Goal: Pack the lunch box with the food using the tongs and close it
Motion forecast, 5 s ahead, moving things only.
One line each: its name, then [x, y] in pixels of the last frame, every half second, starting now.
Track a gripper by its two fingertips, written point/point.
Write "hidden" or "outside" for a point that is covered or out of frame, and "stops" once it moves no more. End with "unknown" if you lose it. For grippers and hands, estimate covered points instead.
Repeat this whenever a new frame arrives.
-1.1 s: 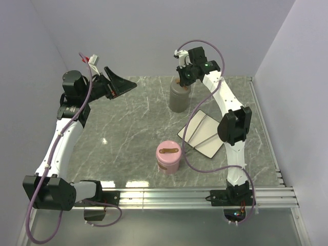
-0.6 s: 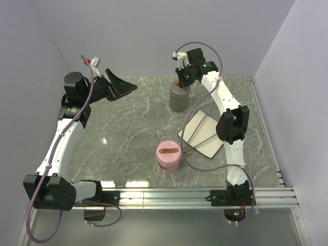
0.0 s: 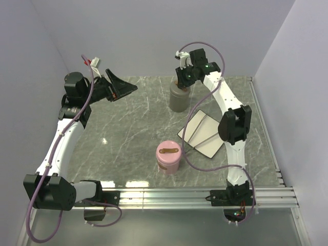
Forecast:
grey canister with brown strap: [180, 96] [180, 96] [180, 96] [179, 96] [173, 100] [159, 112] [150, 128] [145, 140] [144, 147] [144, 152] [144, 152]
robot's left gripper: [130, 91]/[136, 87] [130, 91]/[136, 87] [128, 90]/[134, 85] [122, 87]/[129, 82] [119, 85]/[125, 80] [116, 84]/[122, 79] [116, 86]/[121, 80] [114, 85]/[119, 80] stops
robot's right gripper: [178, 87]/[181, 85] [181, 79]/[186, 77] [203, 74]/[207, 77] [193, 83]/[196, 87] [175, 90]/[177, 93] [159, 103]/[161, 106] [144, 120]/[147, 123] [133, 133]/[136, 135] [127, 142]/[129, 144] [128, 141]/[130, 143] [145, 135]/[148, 137]

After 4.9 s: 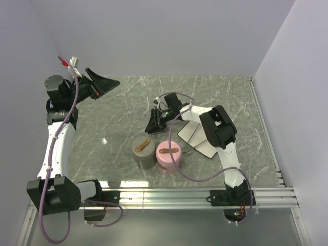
robot's left gripper: [113, 86]/[118, 82] [113, 88]/[119, 83] [113, 90]/[119, 85] [114, 90]/[120, 86] [118, 102]/[123, 103] [130, 129]/[135, 140] [133, 136]/[136, 150] [142, 142]/[142, 157] [144, 146]/[144, 161] [145, 146]/[145, 163] [145, 137]/[148, 156]
robot's right gripper: [145, 132]/[148, 134] [141, 143]/[144, 144] [140, 142]/[143, 143] [138, 150]/[141, 150] [143, 124]/[146, 124] [170, 124]/[173, 121] [182, 143]/[186, 133] [165, 158]/[165, 145] [165, 162]/[165, 149] [165, 162]/[165, 150] [163, 146]/[166, 131]

